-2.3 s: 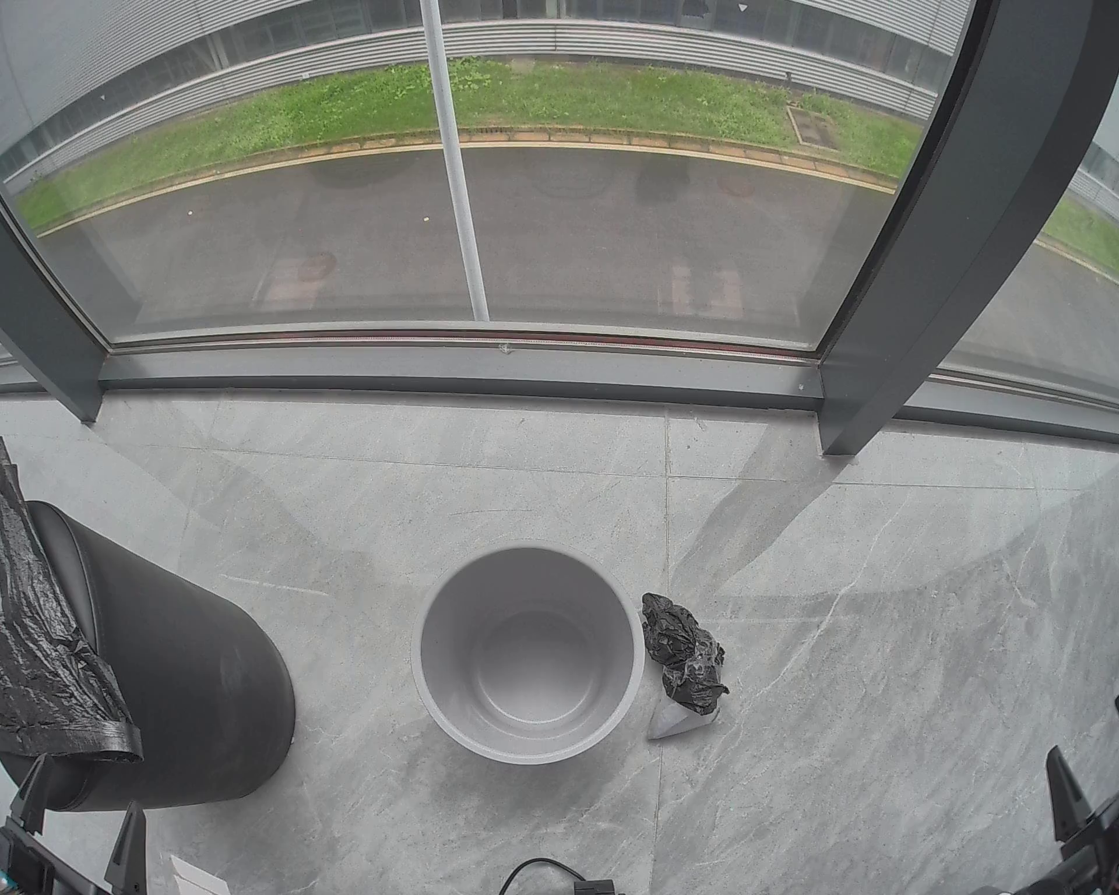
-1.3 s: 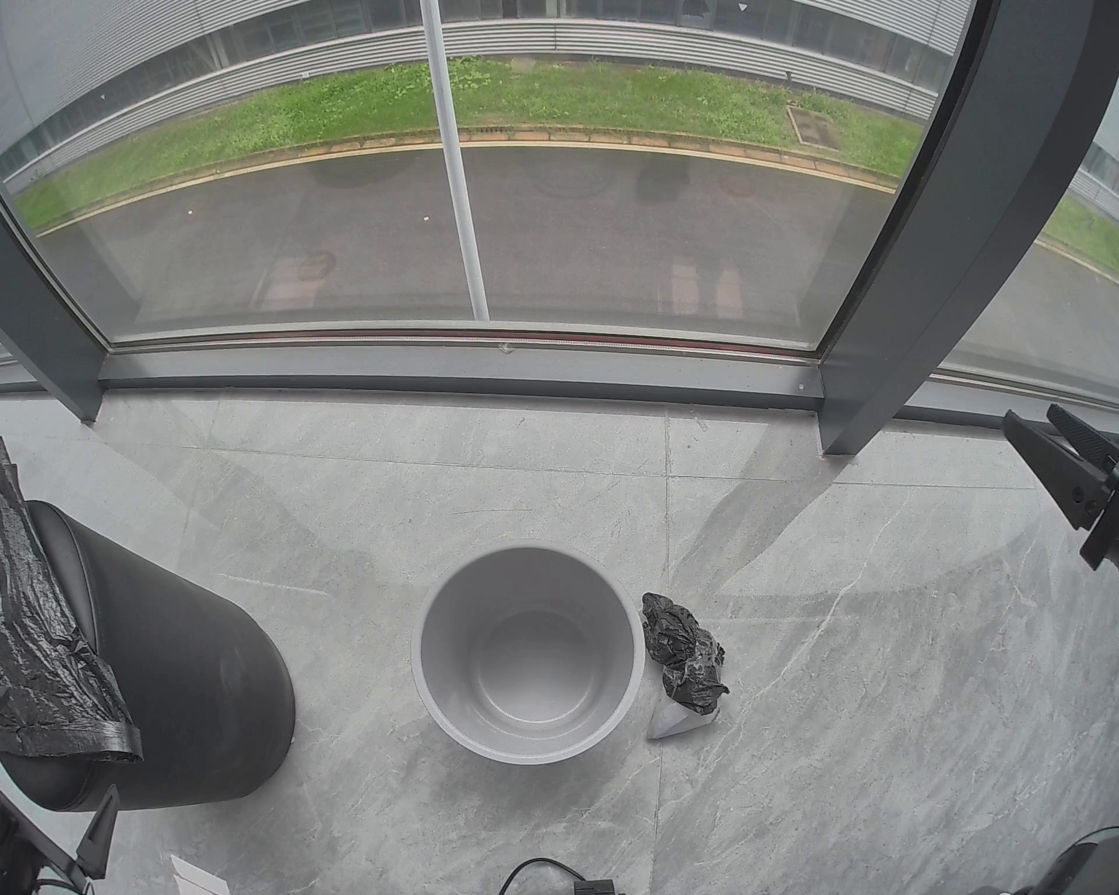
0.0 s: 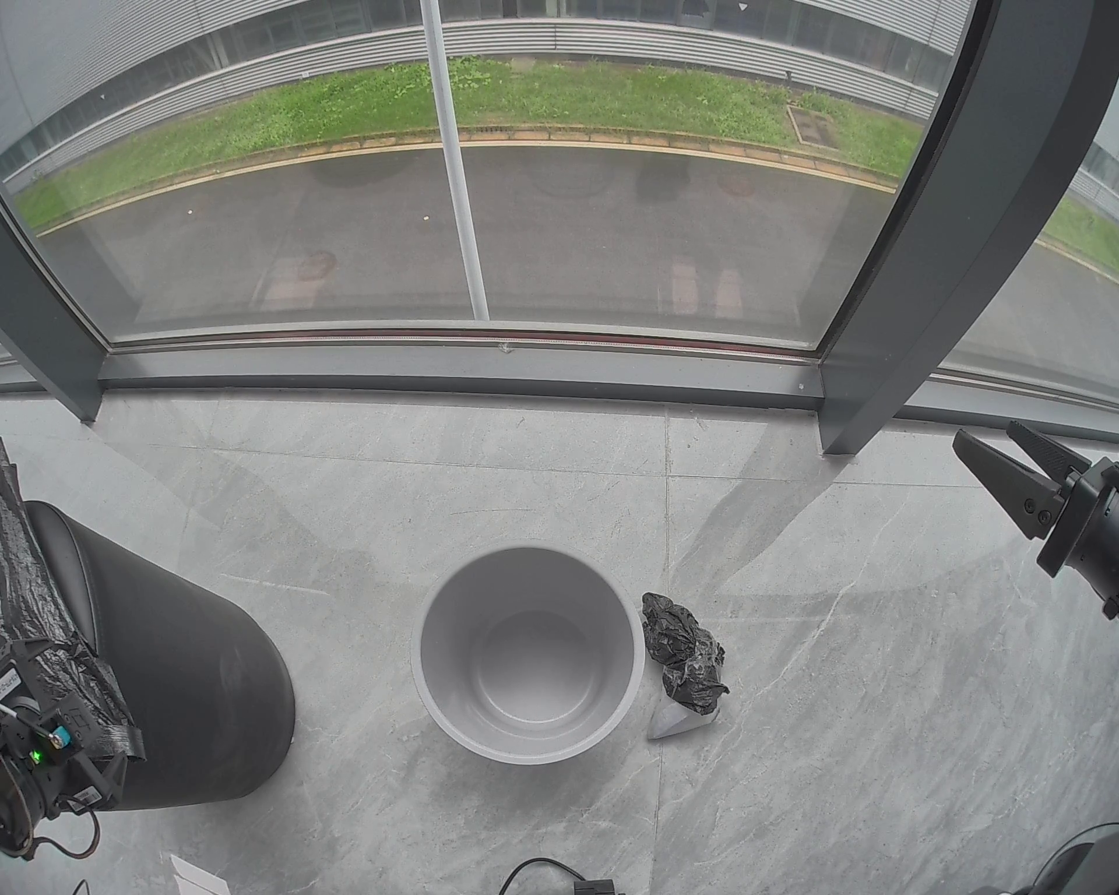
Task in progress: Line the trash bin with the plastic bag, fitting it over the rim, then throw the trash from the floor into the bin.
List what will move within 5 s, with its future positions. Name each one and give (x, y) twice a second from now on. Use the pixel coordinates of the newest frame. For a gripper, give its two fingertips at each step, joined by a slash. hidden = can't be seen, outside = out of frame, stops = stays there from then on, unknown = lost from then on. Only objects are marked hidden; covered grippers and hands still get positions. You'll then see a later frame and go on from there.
black plastic bin liner: (42, 647) (42, 647) (42, 647) (42, 646) (41, 641) (41, 622) (50, 591) (70, 590) (162, 580) (271, 557) (376, 543)
robot's left gripper: (55, 649)/(122, 753) (51, 647)/(114, 752) (58, 677)/(123, 779) (62, 656)/(127, 756) (56, 619)/(120, 713) (111, 659)/(115, 663) (115, 588)/(119, 588) (135, 520)/(136, 516) (244, 513)/(245, 508) (324, 503)/(325, 498) (372, 523)/(373, 517)
robot's right gripper: (964, 436)/(1013, 428) (964, 438)/(1012, 429) (959, 443)/(1009, 433) (953, 449)/(1004, 439) (952, 452)/(1003, 441) (954, 451)/(1005, 441) (951, 459)/(1002, 446) (923, 504)/(978, 480) (870, 587)/(934, 539) (857, 599)/(921, 545) (832, 635)/(900, 570)

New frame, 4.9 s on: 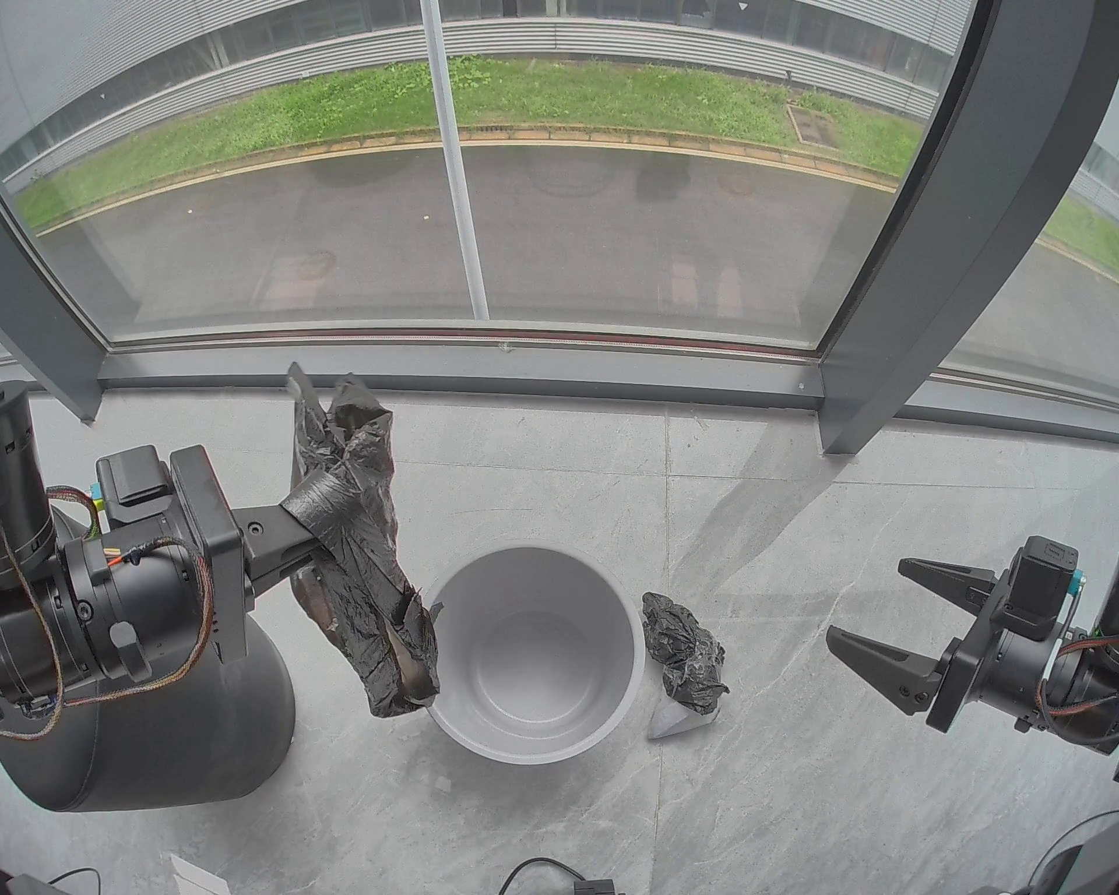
black plastic bin liner: (362, 545) (432, 533) (435, 503) (416, 447) (389, 445) (363, 454) (369, 472) (375, 489) (431, 571) (490, 662) (509, 700)
robot's left gripper: (364, 523)/(366, 517) (396, 525)/(398, 519) (383, 496)/(385, 489) (350, 401)/(350, 392) (322, 395)/(321, 386) (296, 404)/(294, 395) (290, 405)/(288, 396) (286, 422)/(284, 414) (317, 500)/(316, 494) (352, 590)/(353, 585) (369, 656)/(371, 653)
robot's right gripper: (836, 631)/(903, 567) (777, 677)/(849, 599) (576, 667)/(685, 592) (484, 735)/(586, 657) (469, 701)/(570, 626) (466, 651)/(564, 585) (475, 623)/(535, 586) (532, 644)/(536, 642) (617, 715)/(621, 712) (640, 805)/(644, 802) (639, 777)/(643, 775)

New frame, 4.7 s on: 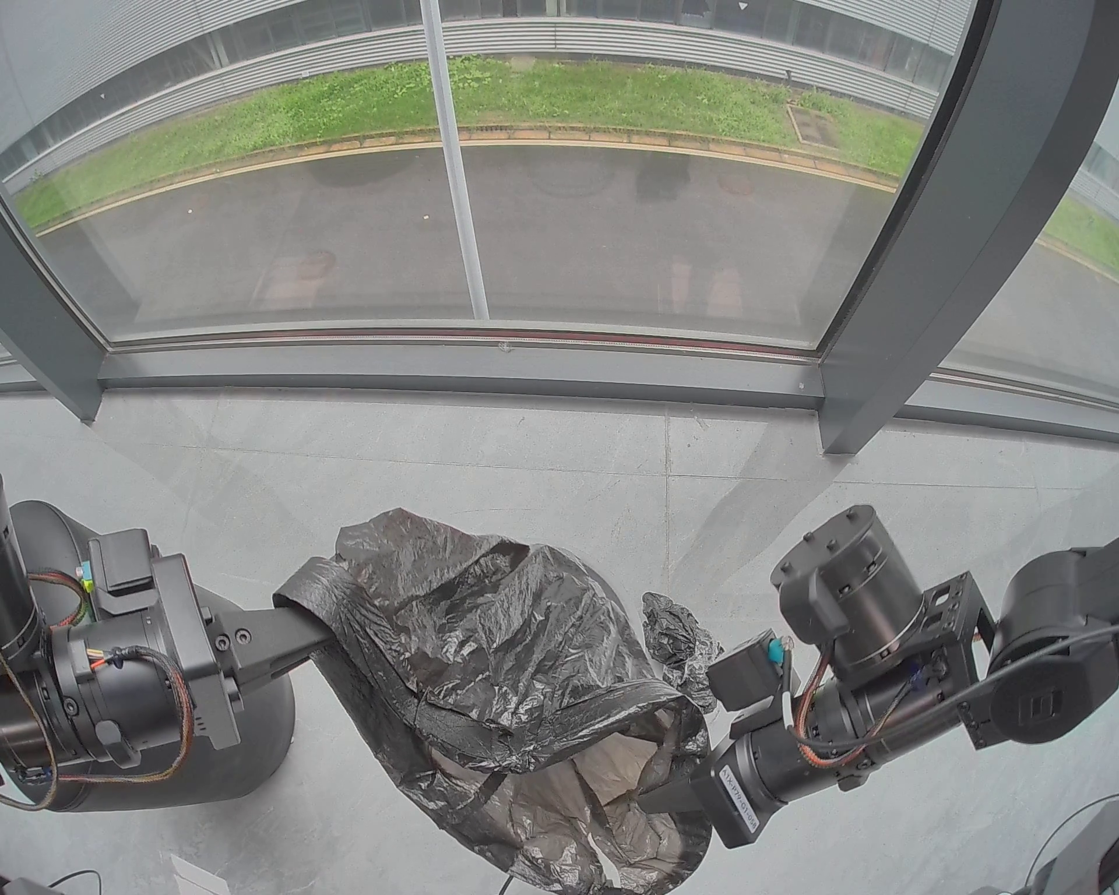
black plastic bin liner: (507, 696) (510, 703) (474, 677) (465, 650) (471, 635) (494, 647) (511, 669) stops
robot's left gripper: (363, 628)/(364, 624) (372, 657)/(373, 654) (356, 630)/(358, 626) (352, 596)/(355, 592) (377, 566)/(379, 562) (402, 589)/(404, 585) (409, 633)/(412, 630) (393, 641)/(395, 638) (380, 653)/(382, 650) stops
robot's right gripper: (642, 801)/(645, 799) (627, 771)/(630, 769) (571, 728)/(574, 726) (531, 693)/(534, 692) (542, 672)/(545, 671) (563, 674)/(566, 673) (597, 715)/(600, 713) (622, 708)/(625, 706) (636, 693)/(639, 692) (650, 685)/(653, 684) (621, 697)/(694, 659)

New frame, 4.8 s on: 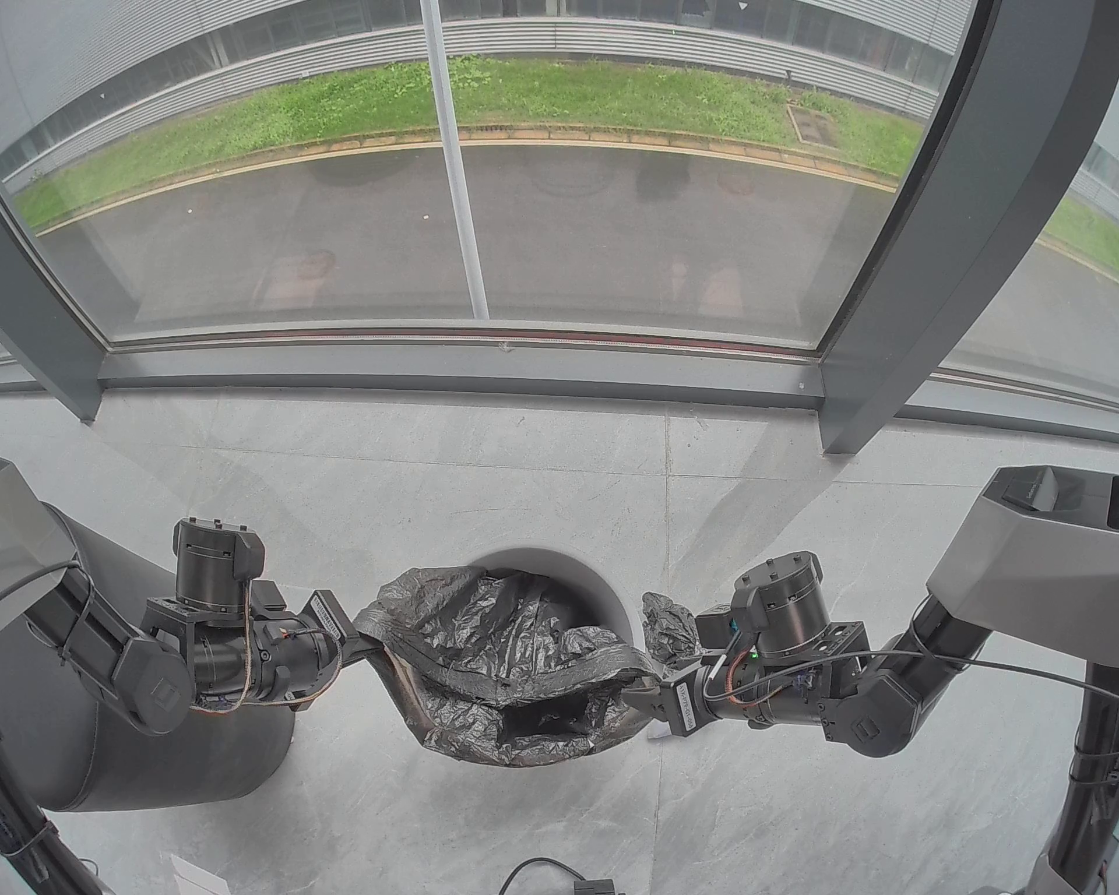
robot's left gripper: (380, 650)/(383, 647) (380, 650)/(382, 647) (380, 645)/(382, 642) (379, 641)/(381, 638) (378, 640)/(380, 637) (378, 638)/(380, 635) (377, 634)/(379, 631) (378, 625)/(381, 621) (380, 616)/(382, 613) (382, 603)/(384, 600) (381, 613)/(383, 611)
robot's right gripper: (628, 692)/(679, 666) (625, 661)/(702, 615) (526, 669)/(592, 584) (506, 724)/(558, 637) (515, 726)/(565, 646) (519, 709)/(571, 634) (532, 660)/(593, 591) (529, 601)/(603, 534) (552, 565)/(630, 505) (571, 545)/(651, 489) (584, 538)/(664, 488)

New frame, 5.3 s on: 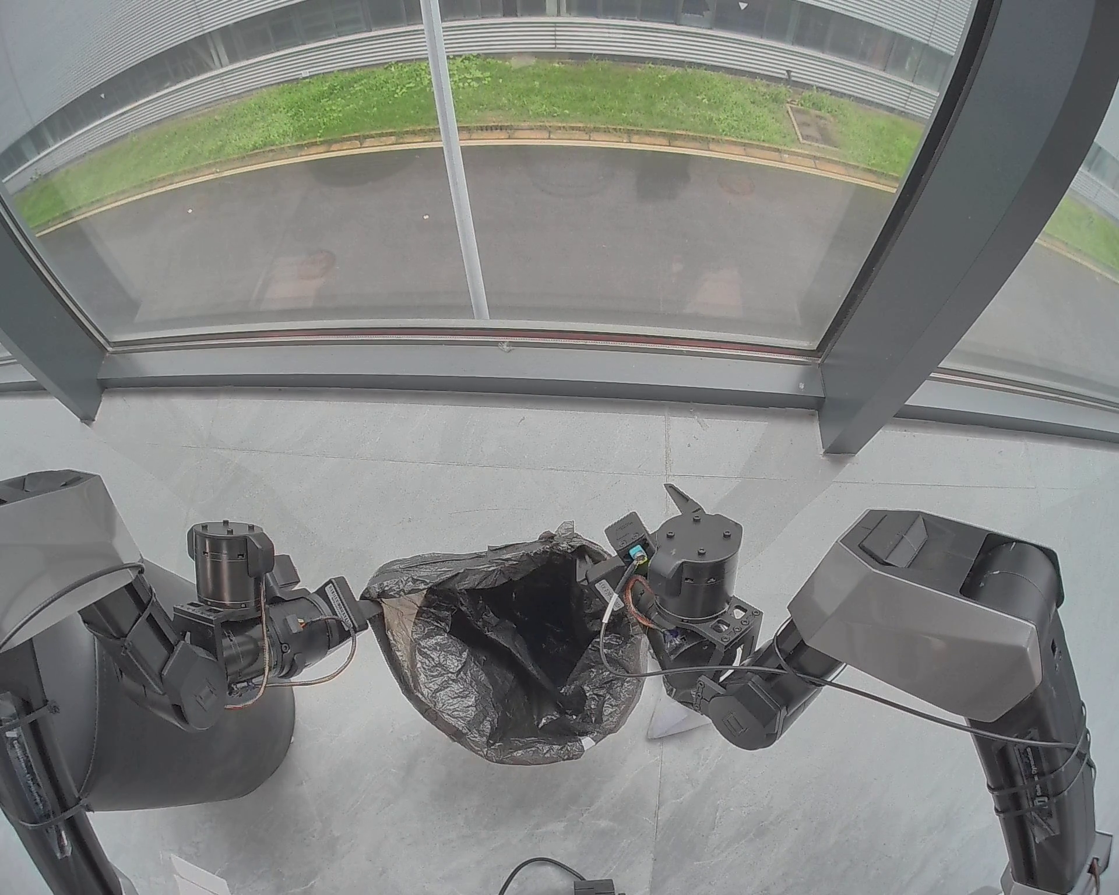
black plastic bin liner: (510, 645) (512, 643) (512, 642) (515, 648) (515, 653) (513, 658) (512, 659) (530, 666) stops
robot's left gripper: (380, 612)/(383, 610) (388, 611)/(390, 610) (389, 612)/(391, 610) (395, 628)/(398, 626) (396, 632)/(399, 631) (398, 639)/(400, 638) (396, 642)/(399, 640) (372, 649)/(423, 619) (365, 645)/(417, 614) (357, 632)/(409, 600) (345, 639)/(397, 606)
robot's right gripper: (586, 540)/(666, 491) (586, 535)/(666, 488) (589, 531)/(668, 487) (594, 531)/(673, 489) (596, 536)/(674, 494) (600, 542)/(677, 500) (602, 544)/(678, 503) (600, 540)/(678, 499) (579, 549)/(660, 503) (544, 551)/(629, 501) (538, 582)/(625, 531)

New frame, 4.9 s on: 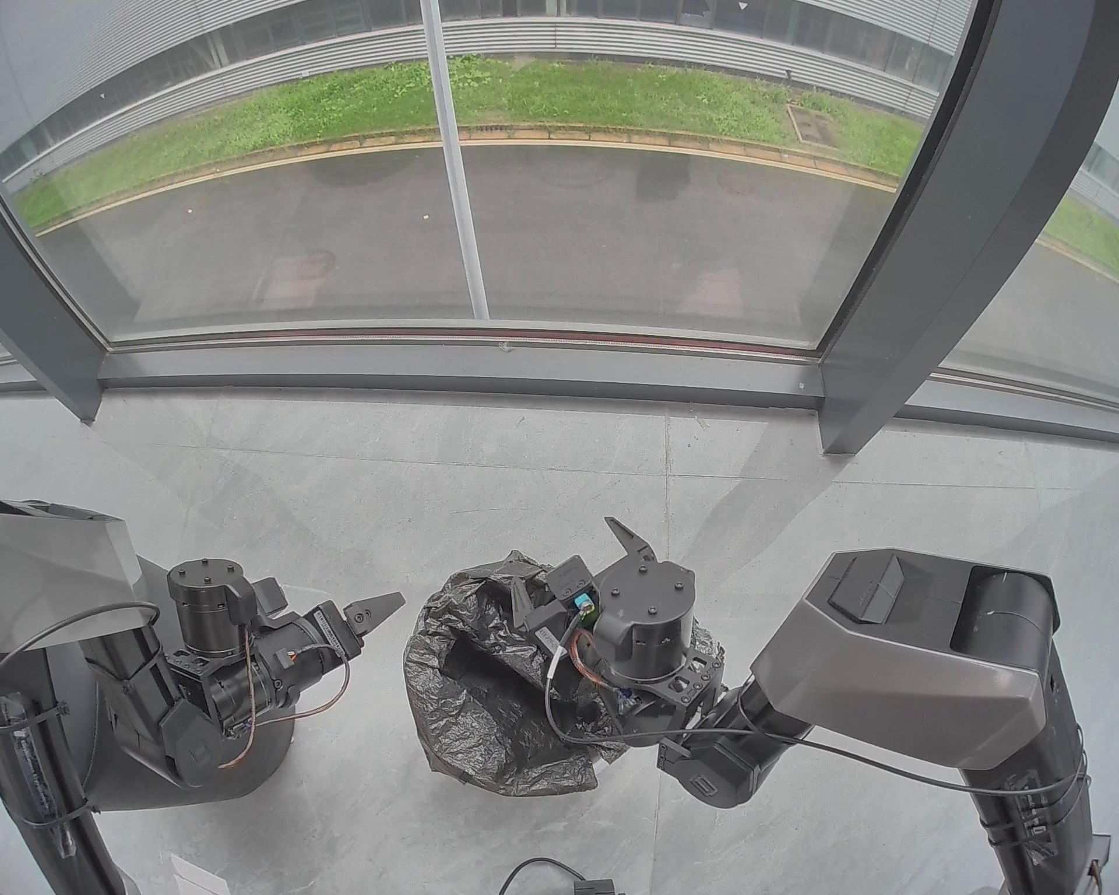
robot's left gripper: (349, 637)/(401, 604) (313, 629)/(365, 590) (307, 623)/(358, 581) (306, 621)/(356, 578) (303, 618)/(352, 573) (210, 521)/(235, 462) (63, 466)/(39, 365) (40, 503)/(2, 391) (54, 461)/(58, 379) (145, 577)/(200, 528) (131, 773)/(187, 784)
robot's right gripper: (522, 578)/(608, 524) (611, 614)/(700, 572) (624, 641)/(709, 601) (600, 689)/(682, 643) (595, 702)/(677, 658) (585, 658)/(675, 615) (616, 582)/(714, 548) (667, 531)/(764, 507) (677, 523)/(774, 499) (690, 514)/(784, 492) (696, 484)/(783, 466)

